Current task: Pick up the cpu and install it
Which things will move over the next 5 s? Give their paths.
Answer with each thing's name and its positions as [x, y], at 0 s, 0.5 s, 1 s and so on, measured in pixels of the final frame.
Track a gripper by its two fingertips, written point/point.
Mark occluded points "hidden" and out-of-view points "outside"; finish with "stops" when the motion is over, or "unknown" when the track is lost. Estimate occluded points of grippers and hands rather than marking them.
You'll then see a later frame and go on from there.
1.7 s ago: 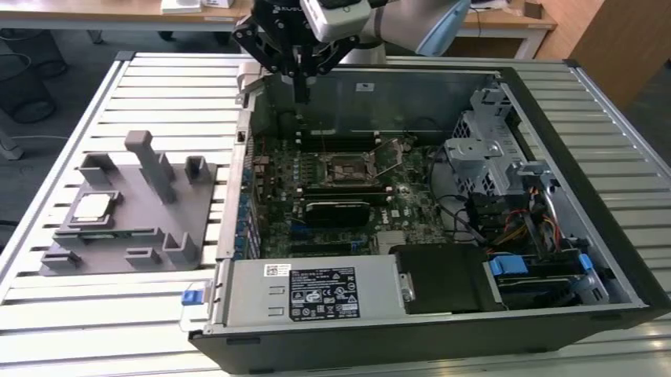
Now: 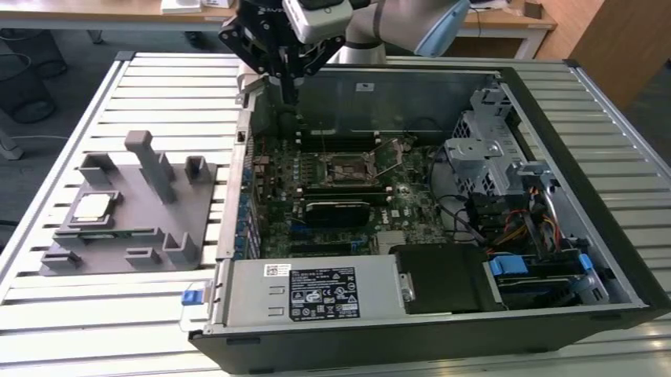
gripper: [291, 110]/[290, 110] [289, 110]/[289, 110] [287, 110]/[287, 110] [285, 110]/[284, 110] [282, 111]/[282, 111] [279, 111]/[278, 111] [274, 111]/[274, 111] [271, 111]/[270, 111] [268, 112]/[268, 112] stops

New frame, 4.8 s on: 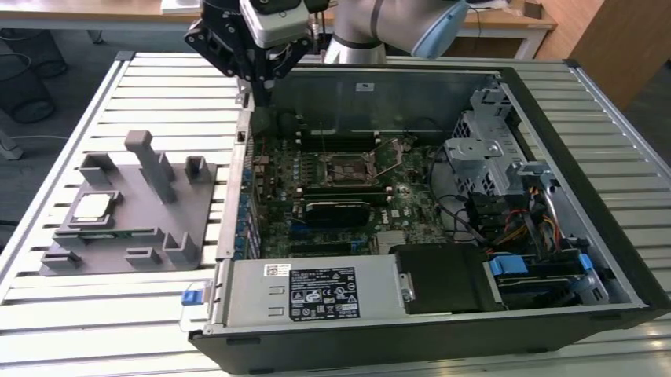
gripper: [264, 112]/[264, 112] [262, 112]/[261, 112] [259, 113]/[258, 113] [256, 113]/[255, 113] [252, 113]/[251, 113] [247, 114]/[247, 114] [243, 114]/[243, 114] [240, 114]/[239, 114] [236, 115]/[235, 115] [232, 115]/[232, 115] [227, 116]/[226, 116]

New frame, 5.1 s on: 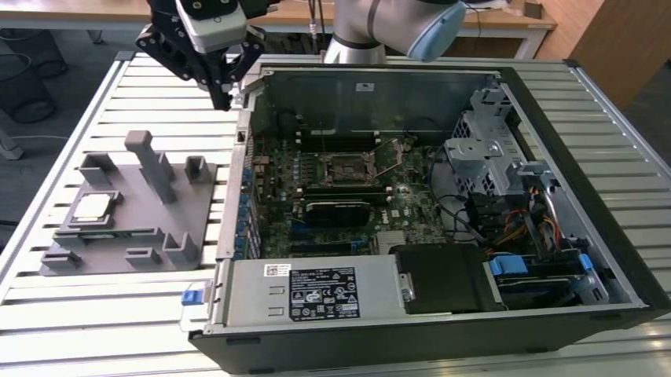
gripper: [226, 116]/[225, 116] [221, 116]/[220, 116] [217, 117]/[216, 117] [211, 118]/[210, 117] [204, 118]/[204, 118] [196, 119]/[196, 119] [185, 119]/[185, 119] [175, 120]/[174, 120] [165, 120]/[165, 120] [154, 121]/[153, 121] [137, 122]/[136, 122]

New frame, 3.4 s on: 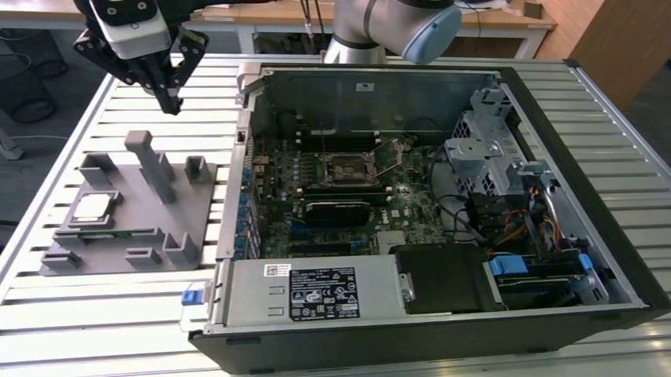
gripper: [177, 120]/[176, 120] [167, 120]/[167, 120] [156, 121]/[156, 121] [141, 122]/[140, 122] [124, 124]/[124, 124] [111, 129]/[111, 129] [102, 134]/[101, 134] [98, 140]/[97, 140] [95, 146]/[94, 146] [86, 151]/[85, 151] [83, 156]/[83, 156]

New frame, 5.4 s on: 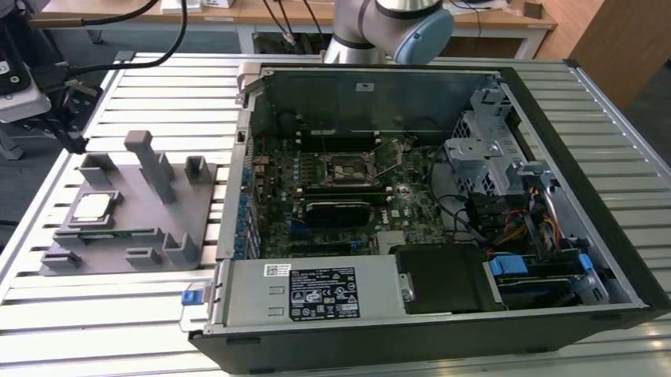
gripper: [84, 158]/[83, 158] [78, 163]/[77, 163] [70, 167]/[70, 167] [65, 168]/[64, 168] [64, 169]/[63, 169] [64, 169]/[63, 169] [64, 170]/[63, 170] [65, 171]/[64, 171] [66, 173]/[65, 173] [67, 177]/[63, 177] [76, 179]/[56, 180]

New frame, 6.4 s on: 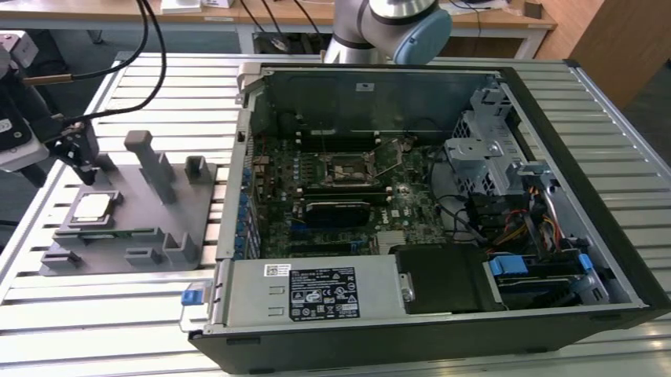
gripper: [92, 188]/[50, 191] [95, 191]/[53, 194] [97, 194]/[57, 197] [102, 197]/[58, 201] [104, 200]/[59, 203] [106, 202]/[61, 205] [106, 202]/[62, 206] [107, 203]/[63, 207] [108, 205]/[64, 208] [110, 207]/[66, 210] [112, 209]/[69, 210]

